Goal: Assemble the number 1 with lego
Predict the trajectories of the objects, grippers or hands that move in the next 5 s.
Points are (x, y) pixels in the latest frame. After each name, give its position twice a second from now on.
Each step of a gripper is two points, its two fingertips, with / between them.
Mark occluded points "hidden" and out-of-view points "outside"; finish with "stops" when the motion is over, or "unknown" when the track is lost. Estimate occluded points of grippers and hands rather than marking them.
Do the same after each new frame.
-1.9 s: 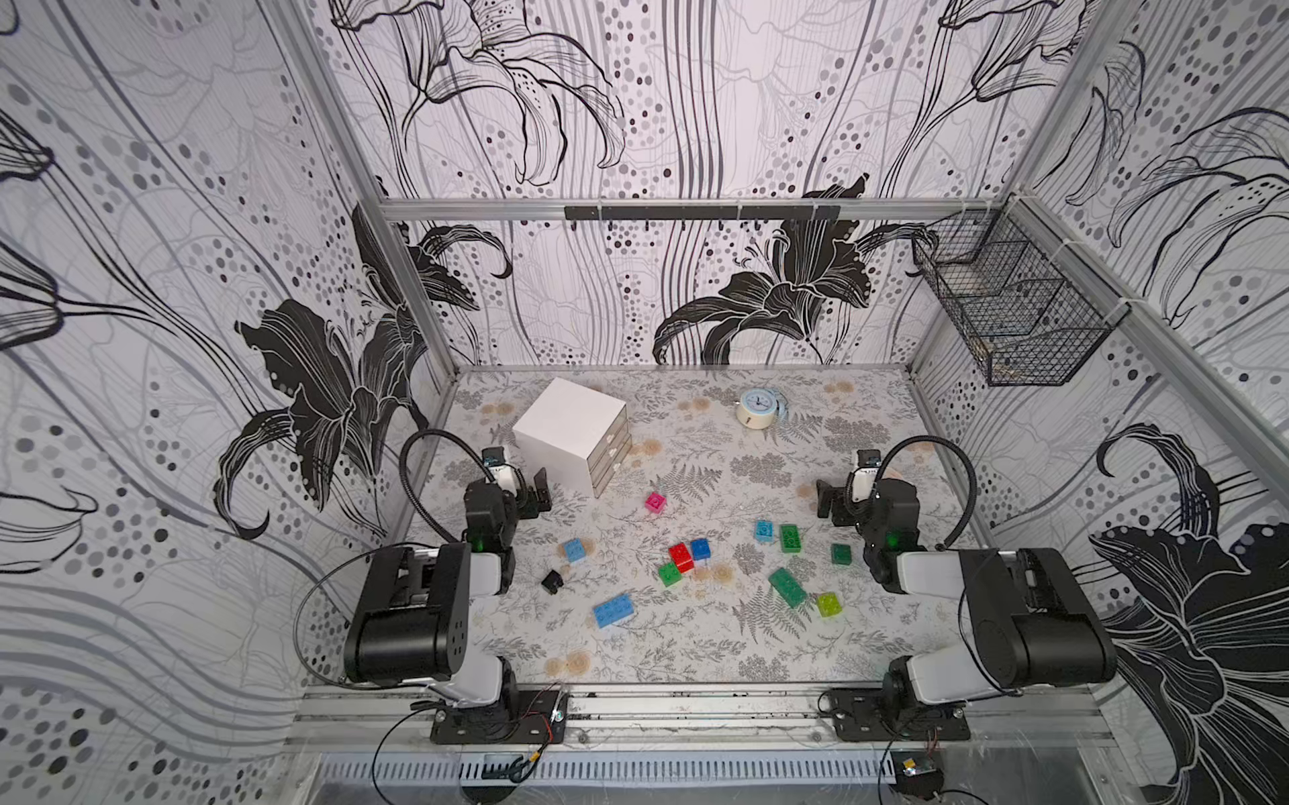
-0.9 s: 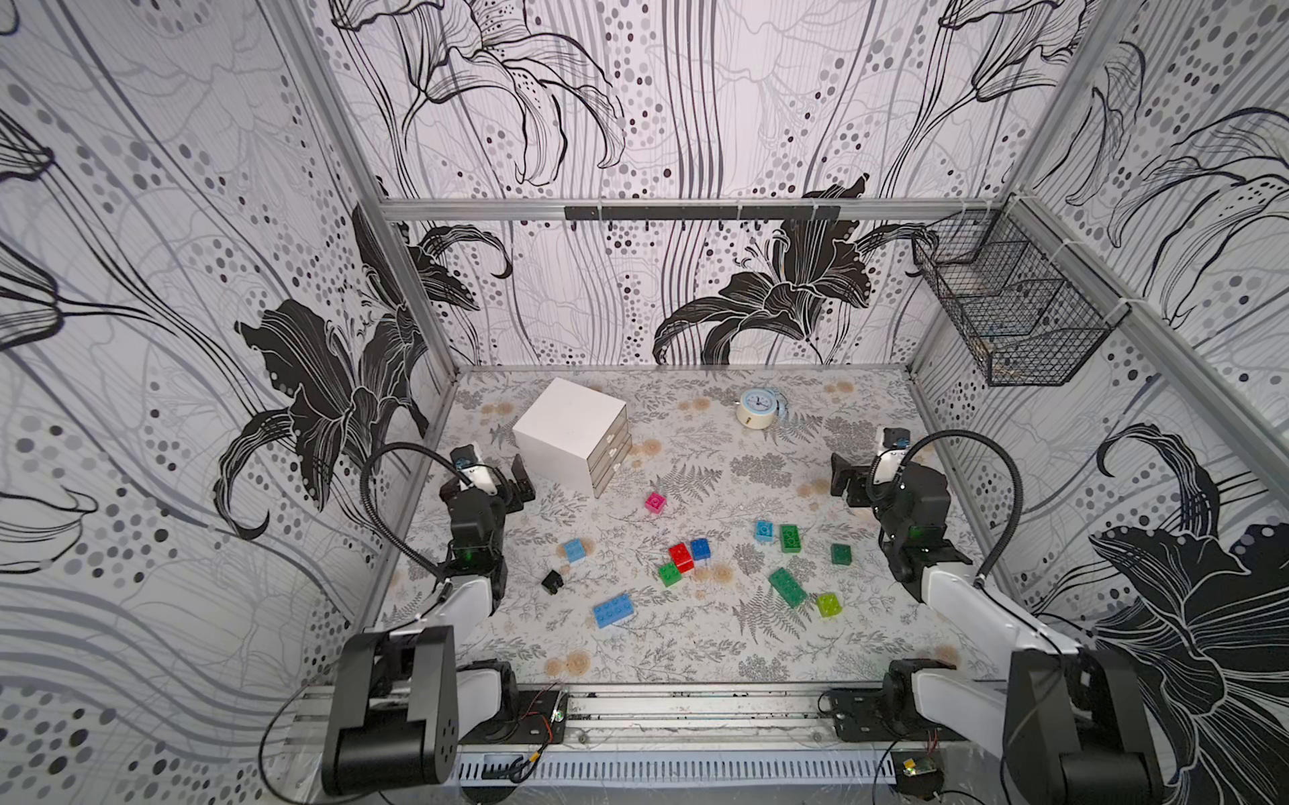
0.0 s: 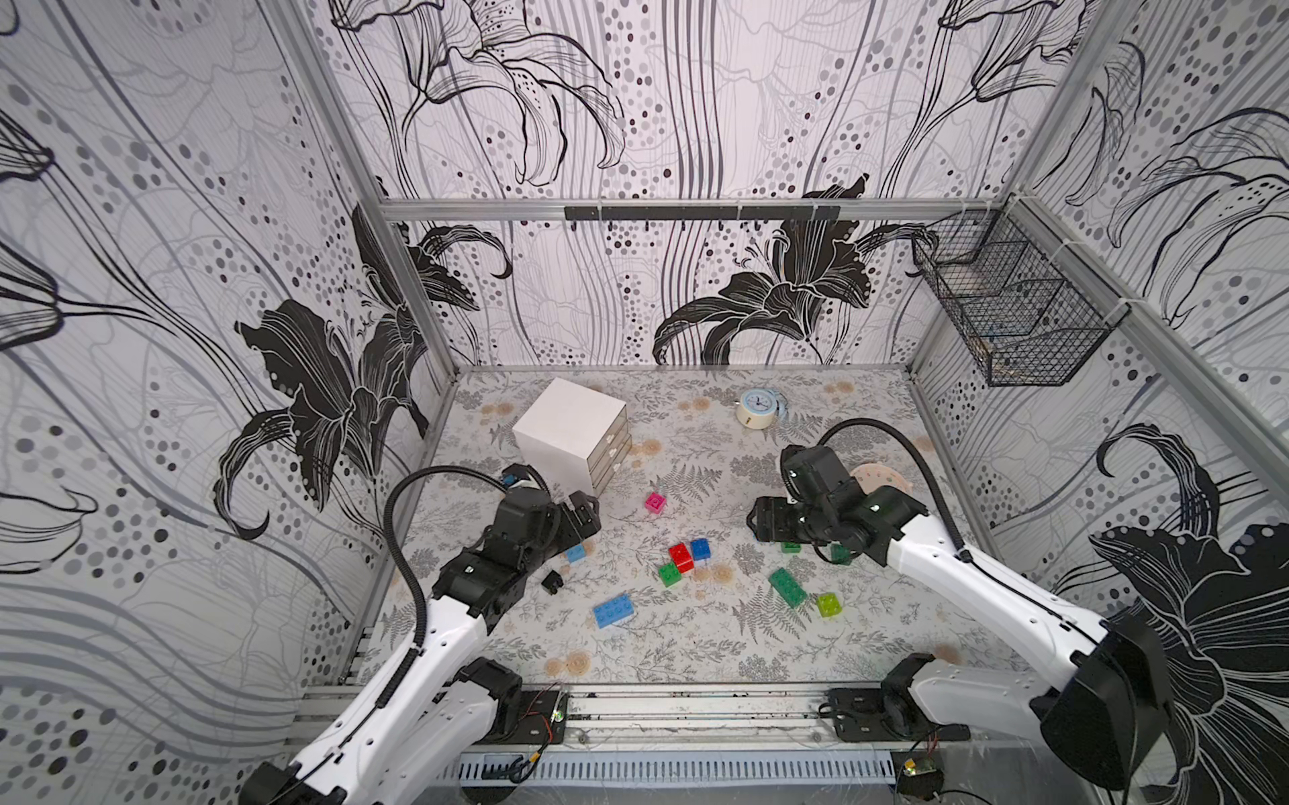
long green lego brick: (787, 586) (787, 586) (787, 586) (787, 586) hidden hidden (703, 618) stops
robot's left gripper: (552, 525)/(595, 501) (575, 534)/(618, 513) (564, 529)/(607, 504) (550, 527)/(594, 502) (540, 526)/(584, 500) (534, 532)/(578, 505) (567, 529)/(615, 517) (645, 554)/(684, 573) (664, 552)/(691, 576) (657, 562)/(676, 582) (662, 567)/(672, 579)
robot's right gripper: (748, 521)/(785, 523) (766, 573)/(810, 572) (773, 590)/(794, 588) (747, 596)/(761, 588) (705, 629)/(705, 611) (703, 648)/(698, 598) (705, 555)/(739, 523) (783, 554)/(821, 562) (789, 556)/(828, 566) stops

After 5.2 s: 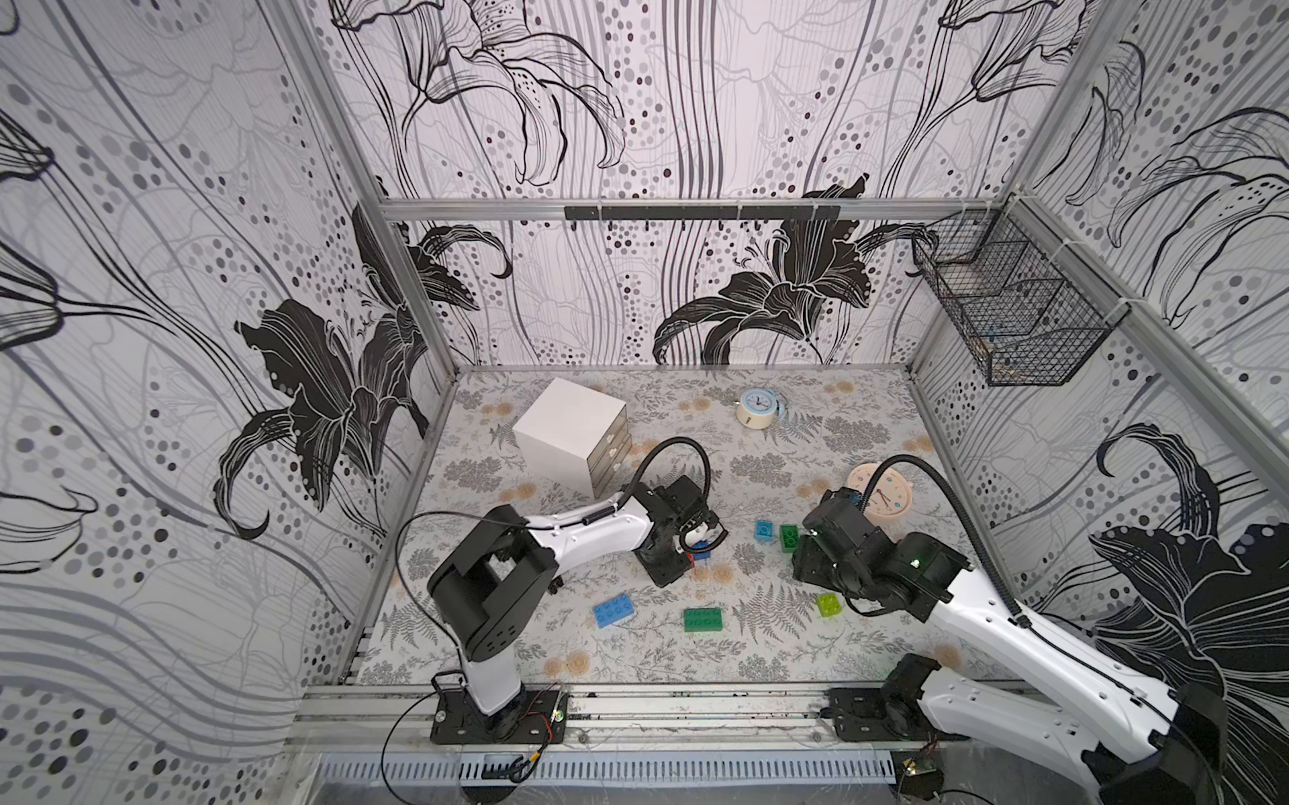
robot's left gripper: (662, 564)/(672, 577) (694, 607)/(695, 626) (702, 606)/(703, 625) (704, 606)/(705, 624) (706, 588)/(710, 632) (661, 534)/(700, 566) (618, 537)/(662, 537) stops
robot's right gripper: (793, 559)/(830, 569) (805, 559)/(841, 570) (822, 573)/(857, 586) (822, 573)/(857, 586) (821, 573)/(857, 587) (763, 592)/(797, 594) (703, 607)/(729, 604) (707, 613)/(724, 611) (708, 616)/(718, 615) (702, 612)/(713, 611) (696, 598)/(721, 595)

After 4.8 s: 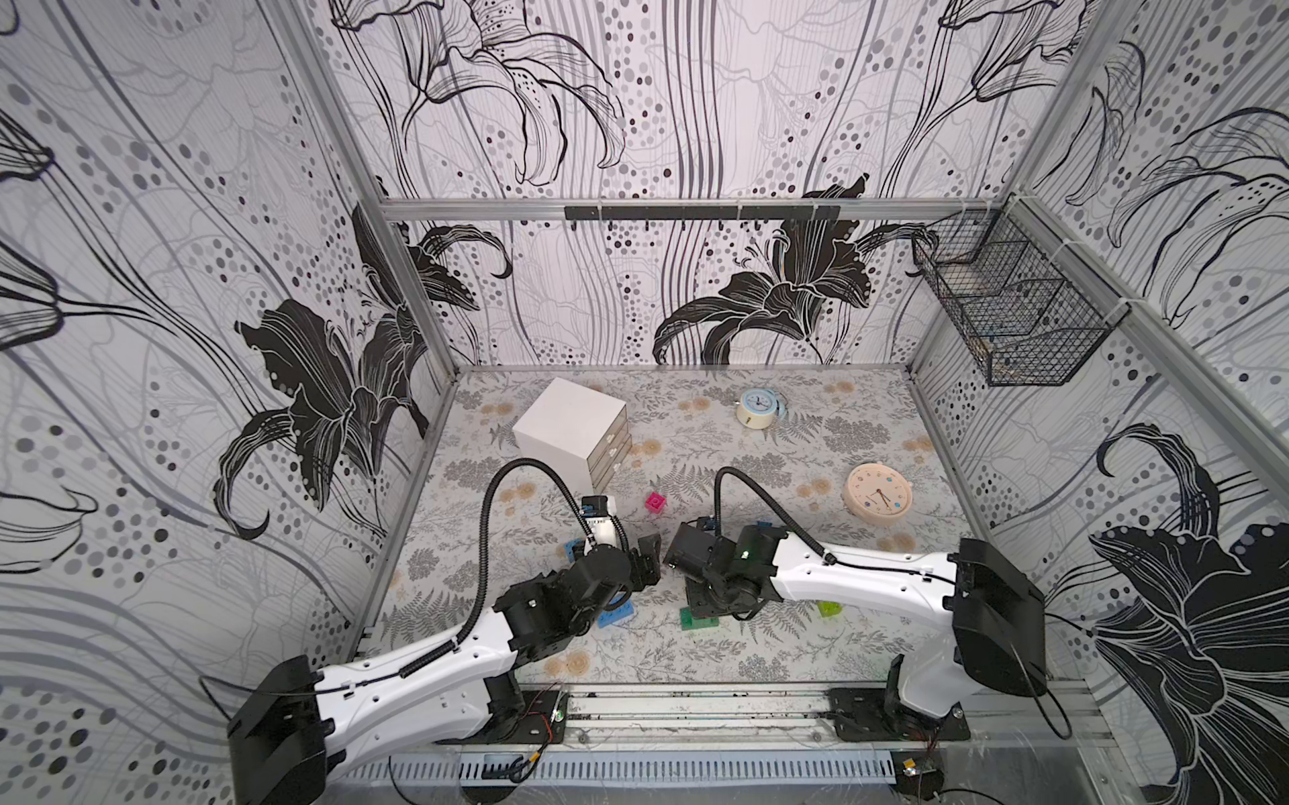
robot's left gripper: (614, 540)/(658, 538) (608, 539)/(650, 533) (587, 552)/(625, 537) (579, 556)/(616, 539) (574, 559)/(611, 541) (582, 560)/(620, 543) stops
robot's right gripper: (696, 603)/(718, 601) (698, 592)/(721, 587) (664, 585)/(691, 568) (667, 559)/(690, 545) (670, 557)/(692, 544) (741, 544)/(767, 540) (706, 548)/(734, 543) (686, 542)/(711, 536) (692, 548)/(714, 543) (695, 549)/(711, 545) (701, 568)/(710, 553)

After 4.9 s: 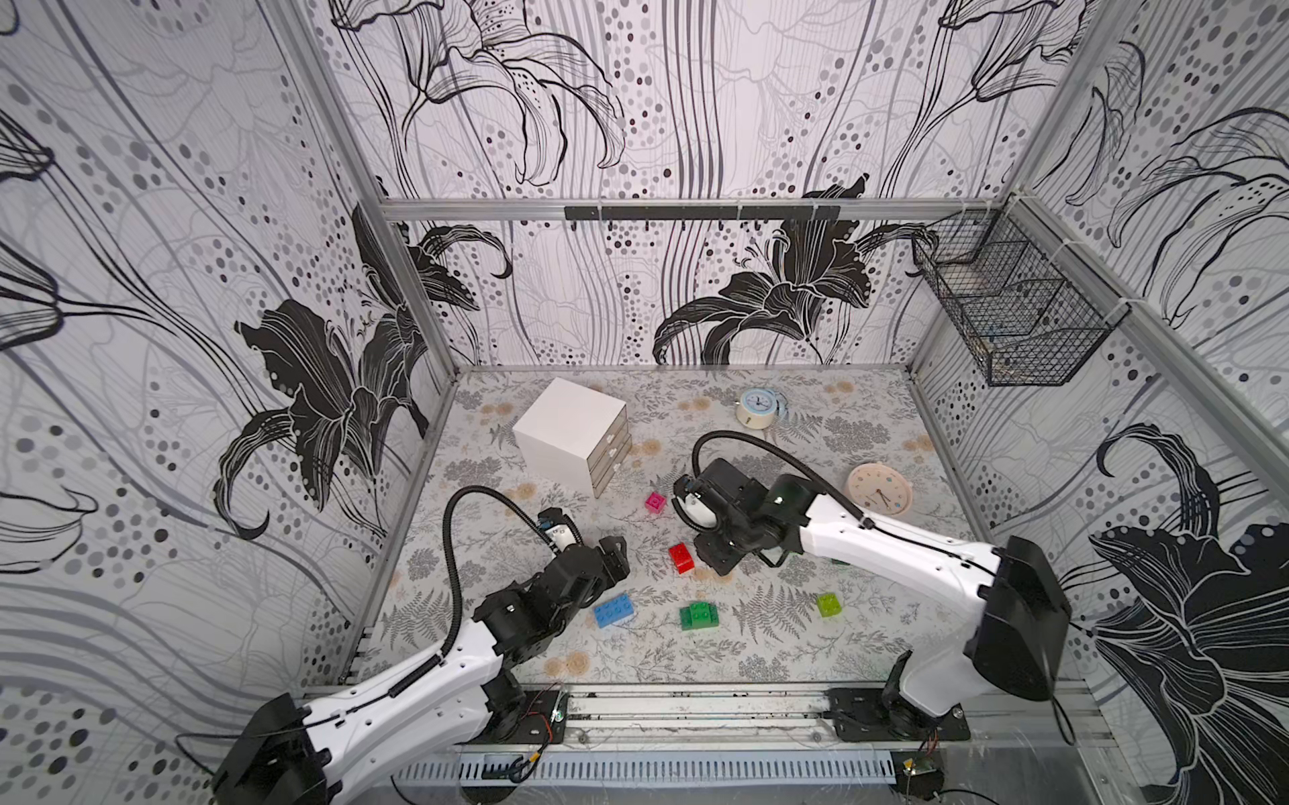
robot's left gripper: (586, 558)/(623, 542) (581, 559)/(616, 541) (572, 562)/(606, 542) (569, 563)/(604, 543) (568, 563)/(603, 543) (567, 566)/(602, 546) (578, 561)/(614, 542) (580, 559)/(616, 540) (580, 560)/(616, 541) (604, 524)/(646, 514) (635, 499)/(674, 508)
robot's right gripper: (701, 556)/(714, 544) (711, 616)/(708, 596) (699, 620)/(694, 601) (700, 620)/(696, 601) (699, 621)/(695, 603) (689, 613)/(692, 571) (703, 596)/(722, 589) (702, 608)/(719, 604) (700, 609)/(715, 606) (684, 586)/(710, 580) (762, 565)/(787, 566)

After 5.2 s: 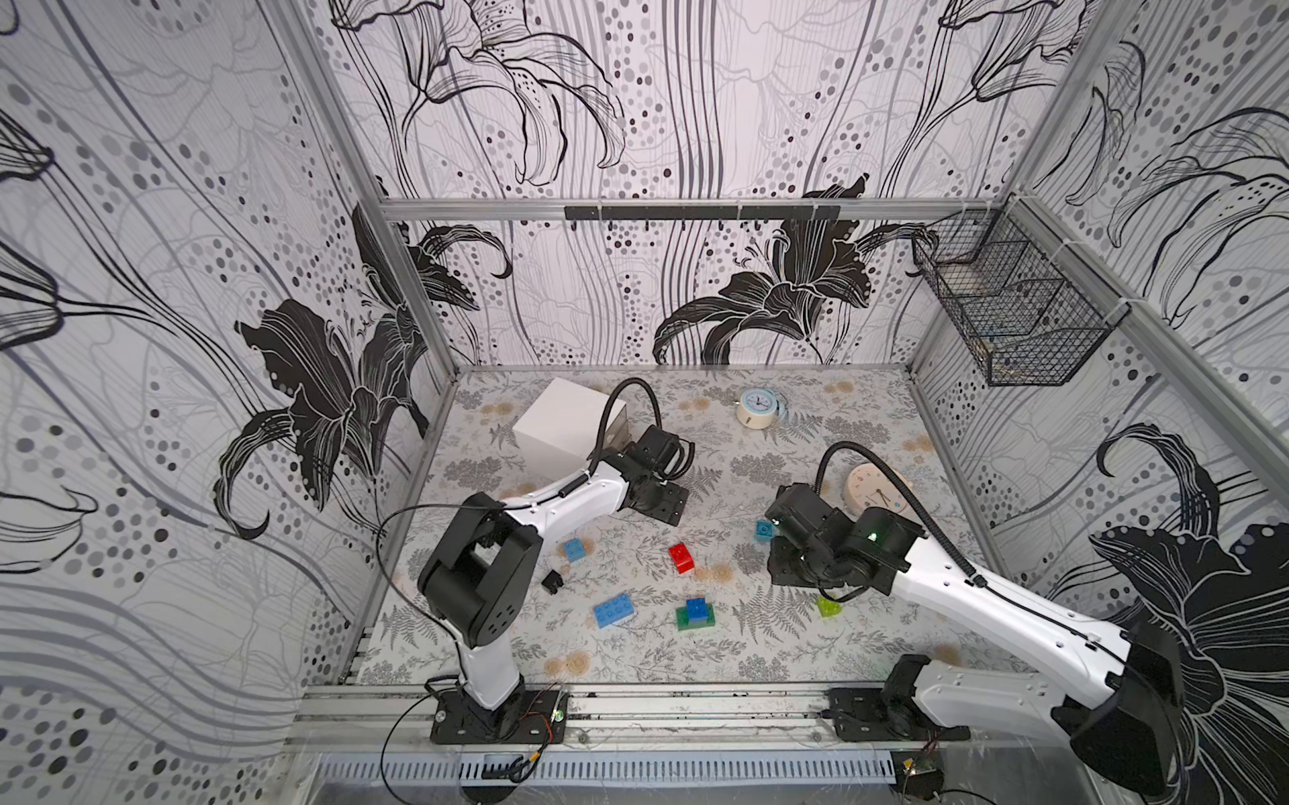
small pink lego brick: hidden hidden hidden (652, 455) (667, 447) (680, 461) (688, 470) (689, 473) hidden hidden hidden
robot's left gripper: (640, 494)/(675, 507) (638, 489)/(664, 500) (648, 496)/(660, 502) (660, 469)/(673, 472) (673, 437)/(674, 434) (682, 448)/(674, 447) (693, 461)/(684, 460) (688, 459)/(671, 457) (589, 482)/(618, 464) (558, 518)/(586, 491) (557, 522)/(584, 494)
robot's right gripper: (768, 567)/(794, 569) (768, 572)/(791, 574) (763, 571)/(785, 572) (740, 516)/(763, 509) (689, 490)/(702, 452) (690, 492)/(694, 442) (680, 485)/(681, 455) (680, 484)/(684, 458) (708, 569)/(723, 560) (695, 613)/(714, 608) (688, 615)/(707, 610)

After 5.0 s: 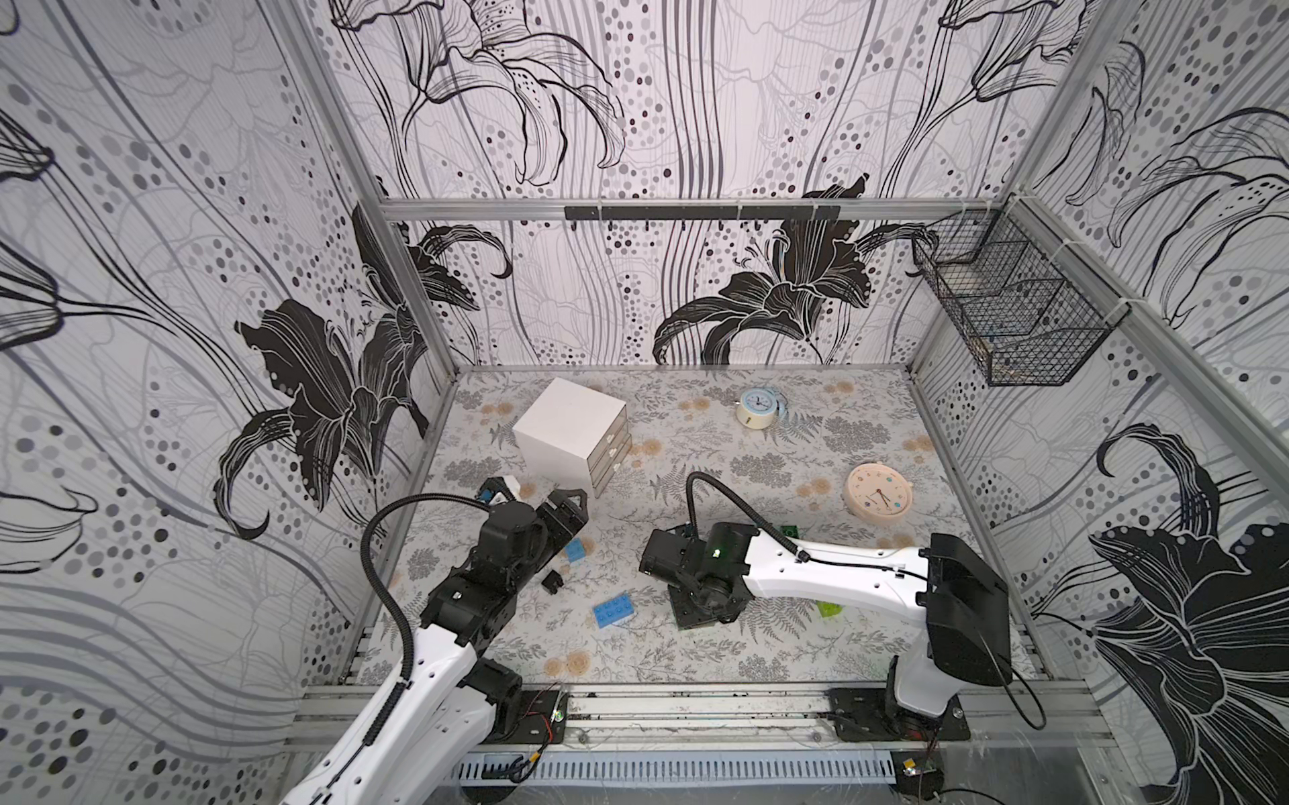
robot's left gripper: (557, 522)/(584, 494) (557, 522)/(584, 494) (557, 522)/(584, 494) (553, 523)/(580, 495) (550, 534)/(582, 506) (553, 553)/(584, 533) (560, 551)/(584, 538) (564, 550)/(582, 541) (565, 537)/(579, 531) (655, 525)/(669, 534) (693, 574)/(700, 592)
robot's right gripper: (688, 615)/(707, 610) (688, 612)/(706, 608) (688, 612)/(707, 609) (685, 612)/(706, 608) (678, 582)/(717, 572) (710, 575)/(746, 568) (718, 576)/(753, 571) (720, 575)/(755, 570) (731, 572)/(764, 568) (776, 557)/(808, 560) (797, 569)/(829, 575)

